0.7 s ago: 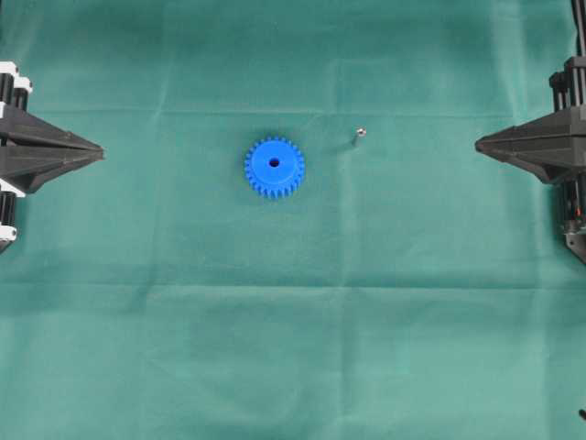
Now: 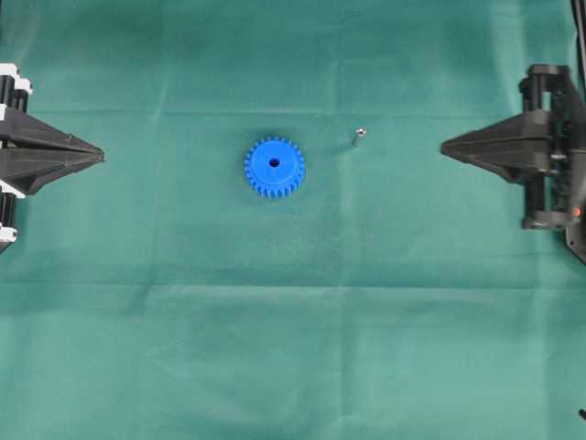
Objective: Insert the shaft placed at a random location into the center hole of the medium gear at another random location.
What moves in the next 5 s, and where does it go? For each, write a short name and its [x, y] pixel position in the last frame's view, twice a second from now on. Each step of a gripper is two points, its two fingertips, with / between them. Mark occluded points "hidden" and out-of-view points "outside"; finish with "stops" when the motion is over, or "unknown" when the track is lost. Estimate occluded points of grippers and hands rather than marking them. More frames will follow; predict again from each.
small metal shaft: [359, 137] [359, 137] [359, 137] [359, 137] [357, 137] [351, 134] [342, 133] [327, 136] [284, 150] [274, 156] [272, 159]
robot's left gripper: [76, 135]/[75, 142] [77, 137]/[76, 144] [82, 139]/[81, 146] [84, 140]/[83, 147] stops
robot's right gripper: [433, 147]/[433, 146] [363, 162]/[373, 106] [348, 155]/[360, 108] [348, 155]/[359, 112] [352, 136]/[354, 129] [346, 127]/[349, 119] [347, 114]/[349, 106] [314, 135]/[316, 127] [267, 150]/[269, 141] [263, 155]/[265, 147] [262, 157]/[263, 149]

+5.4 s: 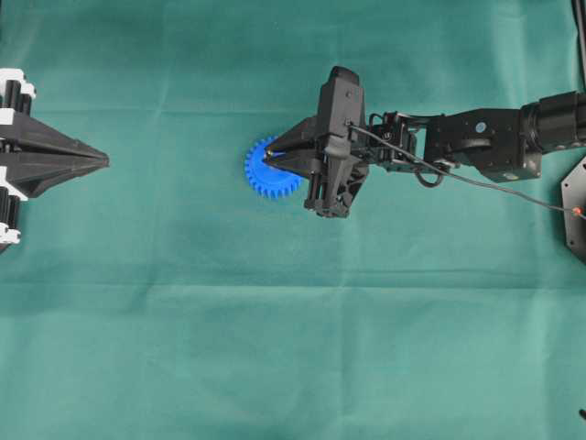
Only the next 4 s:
robot's right gripper: [260, 158]/[261, 150] [263, 151]/[264, 143] [262, 151]/[264, 143] [262, 154]/[263, 146] [262, 144]/[263, 136] [263, 149]/[264, 141] [264, 155]/[266, 147] [264, 161]/[266, 153] [264, 161]/[266, 153]

